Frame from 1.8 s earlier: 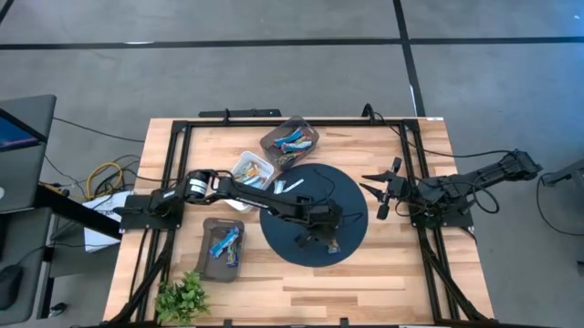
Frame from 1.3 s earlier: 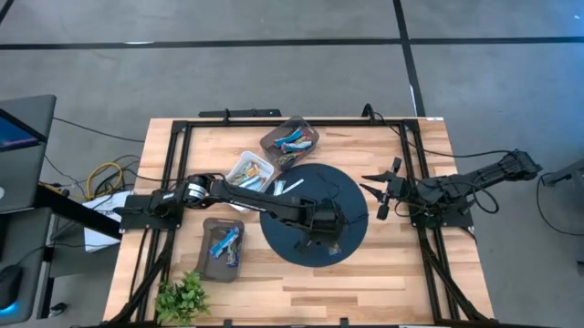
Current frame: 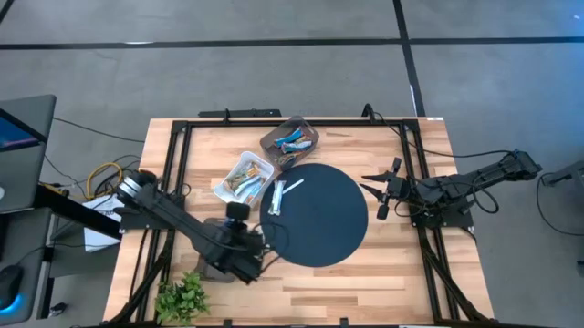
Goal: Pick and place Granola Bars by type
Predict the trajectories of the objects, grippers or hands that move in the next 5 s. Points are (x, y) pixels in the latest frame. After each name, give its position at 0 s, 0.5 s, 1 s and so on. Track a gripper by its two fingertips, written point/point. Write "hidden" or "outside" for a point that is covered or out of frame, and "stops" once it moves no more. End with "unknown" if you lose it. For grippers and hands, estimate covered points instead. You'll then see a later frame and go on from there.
robot's left gripper: (245, 231)/(244, 233) (222, 236)/(222, 238) (217, 230)/(218, 234) (218, 227)/(220, 235) (231, 221)/(234, 228) (229, 228)/(233, 236) (227, 232)/(231, 240) stops
robot's right gripper: (360, 184)/(361, 177) (359, 184)/(361, 177) (359, 184)/(361, 177) (353, 205)/(352, 198) (316, 214)/(315, 207) (286, 215)/(284, 210) (282, 211)/(278, 206) (281, 208)/(278, 203) (282, 204)/(278, 200) (277, 203)/(274, 198) (276, 196)/(276, 195)

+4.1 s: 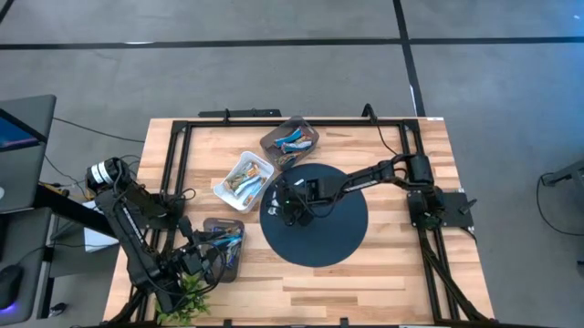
silver-white granola bar: (276, 198) (276, 198) (276, 198) (276, 198) (276, 198) (275, 197) (274, 197) (273, 197) (273, 197) (269, 196) (257, 193)
robot's right gripper: (282, 204)/(278, 200) (277, 203)/(274, 198) (277, 196)/(276, 194) (284, 204)/(276, 190) (282, 209)/(275, 195) (282, 209)/(274, 196) (281, 206)/(277, 197) (279, 202)/(278, 200) (280, 201)/(279, 199) (277, 200)/(276, 199) (259, 196)/(258, 195)

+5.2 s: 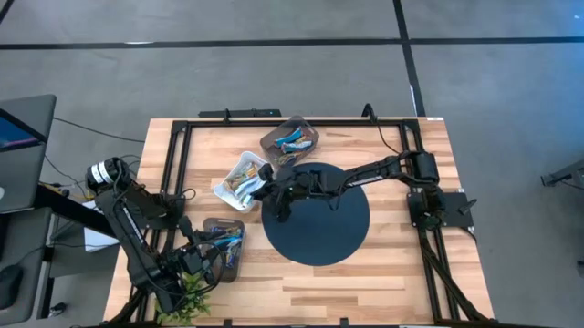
silver-white granola bar: (251, 192) (245, 184) stops
robot's left gripper: (227, 232)/(231, 241) (227, 232)/(230, 240) (227, 231)/(231, 239) (227, 232)/(231, 240) (227, 232)/(231, 240) (227, 230)/(231, 238) (229, 206)/(234, 214) (230, 182)/(237, 189) (251, 180)/(258, 186) (300, 203)/(301, 213) (272, 166)/(271, 176)
robot's right gripper: (253, 197)/(252, 196) (248, 185)/(247, 184) (245, 182)/(245, 181) (242, 181)/(241, 177) (245, 184)/(242, 176) (266, 179)/(264, 168) (302, 181)/(298, 170) (315, 168)/(314, 156) (318, 173)/(316, 162) (316, 168)/(315, 156) (343, 160)/(341, 147)

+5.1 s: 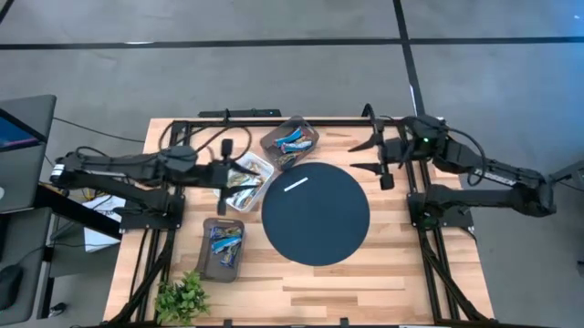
robot's left gripper: (263, 172)/(263, 182) (240, 174)/(240, 183) (230, 177)/(231, 186) (234, 184)/(234, 192) (230, 191)/(230, 199) (228, 195)/(228, 204) (228, 205)/(226, 214) (221, 199)/(220, 208) (217, 210)/(215, 219) (223, 198)/(221, 207) (224, 194)/(224, 203)
robot's right gripper: (349, 164)/(347, 152) (357, 172)/(356, 160) (354, 175)/(353, 164) (355, 183)/(353, 172) (361, 187)/(360, 176) (359, 193)/(358, 181) (363, 193)/(363, 181) (369, 196)/(368, 184) stops

